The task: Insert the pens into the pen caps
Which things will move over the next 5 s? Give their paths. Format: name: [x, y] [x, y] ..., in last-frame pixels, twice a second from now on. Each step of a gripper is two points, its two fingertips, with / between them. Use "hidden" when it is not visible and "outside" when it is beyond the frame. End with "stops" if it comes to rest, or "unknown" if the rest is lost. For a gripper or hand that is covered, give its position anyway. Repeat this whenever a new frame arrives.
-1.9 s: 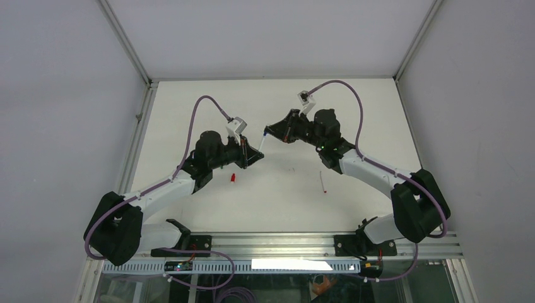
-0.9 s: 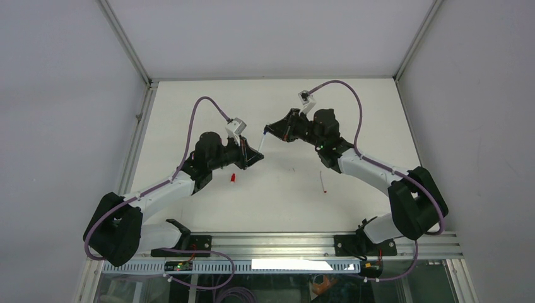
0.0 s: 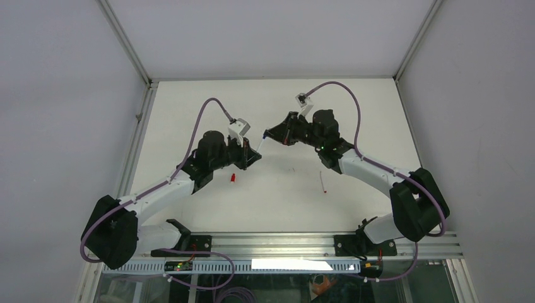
white pen with blue end: [259, 147] [258, 147] [255, 148] [250, 153] [247, 156] [245, 160] [246, 158] [253, 146] [255, 141] [256, 152] [257, 154]
blue pen cap: [264, 136] [263, 136] [259, 138] [255, 144] [252, 149] [249, 152] [250, 150] [257, 135] [259, 130] [258, 142] [257, 144]
robot's left gripper: [259, 153]/[260, 154] [259, 152]/[260, 153] [253, 153]/[254, 154] [249, 159]/[249, 159] [246, 164]/[247, 164] [242, 167]/[243, 168] [248, 160]/[248, 161] [254, 148]/[255, 148] [253, 153]/[255, 153] [249, 156]/[256, 158] [247, 152]/[254, 155]
robot's right gripper: [265, 133]/[266, 133] [266, 134]/[267, 134] [259, 136]/[259, 136] [256, 144]/[256, 143] [254, 149]/[255, 149] [250, 153]/[250, 153] [255, 147]/[258, 145] [296, 138]/[317, 137] [316, 177]/[327, 179] [317, 176]/[325, 178] [319, 172]/[323, 173]

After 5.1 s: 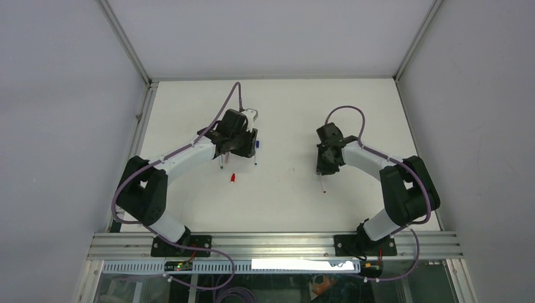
white pen with red end: [322, 182] [319, 182] [310, 164] [299, 154] [298, 153] stops
robot's left gripper: [247, 151]/[254, 153] [243, 149]/[251, 152] [258, 157]/[266, 159] [281, 155]/[288, 157] [291, 155]/[297, 158] [288, 157]/[294, 160] [287, 156]/[294, 160] [293, 158]/[297, 160] stops
robot's right gripper: [319, 172]/[322, 173] [320, 174]/[320, 174] [310, 153]/[311, 153] [302, 142]/[302, 142] [298, 140]/[298, 140] [297, 142]/[298, 142] [296, 145]/[296, 145] [293, 145]/[293, 145] [296, 141]/[296, 141] [296, 139]/[296, 139] [290, 138]/[300, 139]

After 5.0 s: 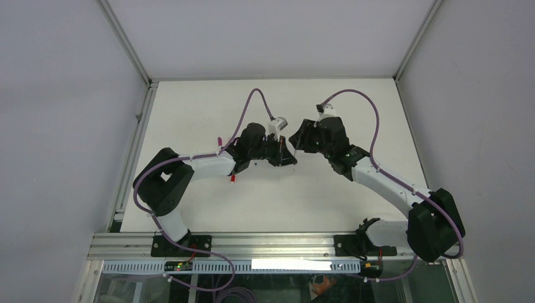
white pen with red end: [294, 153] [294, 153] [293, 154] [289, 154] [282, 152] [251, 155] [219, 158] [213, 157] stops
robot's left gripper: [296, 161]/[297, 161] [296, 161]/[297, 161] [295, 162]/[296, 162] [295, 162]/[296, 162] [285, 162]/[285, 162] [241, 155]/[241, 155] [220, 161]/[221, 161] stops
robot's right gripper: [290, 138]/[300, 139] [290, 142]/[296, 142] [293, 144]/[294, 144] [292, 142]/[292, 142] [286, 138]/[303, 140] [270, 155]/[288, 151] [235, 162]/[251, 155] [226, 171]/[236, 166] [229, 180]/[237, 176] [231, 179]/[233, 178] [245, 180]/[245, 180]

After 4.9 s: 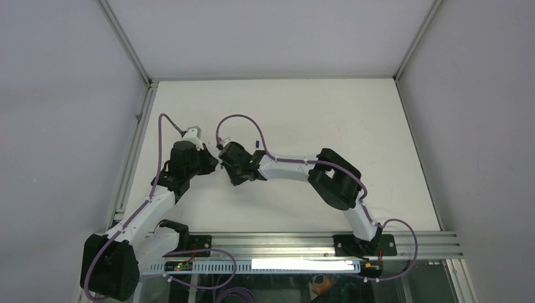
white pen with red end: [211, 155] [218, 154] [233, 154] [247, 154] [248, 156] [248, 156] [247, 155] [242, 152] stops
red pen cap: hidden [275, 146] [284, 156] [286, 168] [284, 172] [285, 172] [285, 172] [285, 172] [285, 172] hidden hidden
robot's left gripper: [215, 161]/[216, 161] [222, 160]/[223, 160] [237, 160]/[237, 160] [252, 163]/[253, 163] [252, 163]/[253, 164] [252, 164]/[253, 164] [250, 162]/[250, 162] [245, 159]/[246, 160] stops
robot's right gripper: [235, 179]/[235, 179] [276, 148]/[276, 148] [285, 155]/[285, 155] [289, 168]/[289, 167] [286, 171]/[287, 168] [286, 159]/[288, 152] [272, 128]/[290, 125] [268, 127]/[288, 133] [269, 143]/[280, 163] [267, 154]/[277, 175] [274, 161]/[283, 182]

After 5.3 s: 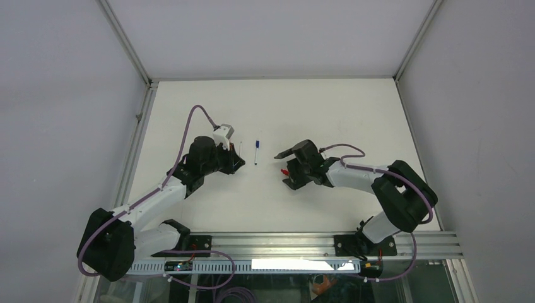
white pen with red end: [241, 154] [240, 154] [240, 154] [239, 154] [238, 154] [240, 154] [252, 158] [263, 159] stops
red pen cap: [285, 172] [285, 172] [285, 172] [283, 171] [283, 175] [286, 154] [286, 133] [277, 129] [269, 137] [269, 143] [268, 143]
robot's left gripper: [243, 161]/[244, 161] [243, 161]/[244, 161] [243, 161]/[243, 161] [242, 161]/[243, 161] [241, 161]/[241, 161] [241, 161]/[241, 161] [254, 161]/[254, 161] [267, 166]/[268, 166] stops
robot's right gripper: [277, 157]/[284, 179] [283, 161]/[289, 177] [288, 168]/[292, 180] [285, 168]/[287, 175] [285, 173]/[286, 175] [288, 159]/[289, 161] [290, 124]/[292, 125] [281, 120]/[282, 120] [269, 135]/[271, 135] stops

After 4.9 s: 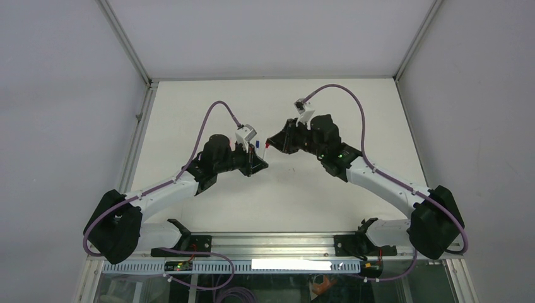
white pen with red end: [264, 156] [264, 156] [263, 156] [259, 158] [254, 162] [247, 163] [243, 157] [244, 136] [246, 129] [249, 136] [254, 144]
red pen cap: [267, 144] [269, 139] [266, 144] [263, 147] [258, 151] [252, 152] [247, 146] [246, 124] [246, 117] [249, 123] [254, 132]
robot's left gripper: [267, 164]/[268, 164] [267, 163]/[267, 164] [267, 164]/[267, 164] [262, 166]/[263, 167] [255, 166]/[256, 166] [249, 166]/[250, 167] [242, 171]/[242, 171] [243, 160]/[243, 160] [251, 130]/[252, 131] [252, 141]/[253, 141] [259, 155]/[259, 155]
robot's right gripper: [269, 139]/[270, 139] [270, 135]/[272, 134] [267, 140]/[269, 139] [263, 145]/[265, 144] [259, 148]/[260, 147] [252, 149]/[254, 149] [246, 155]/[247, 154] [244, 160]/[245, 159] [254, 190]/[254, 190] [264, 172]/[270, 170] [261, 137]/[274, 131]

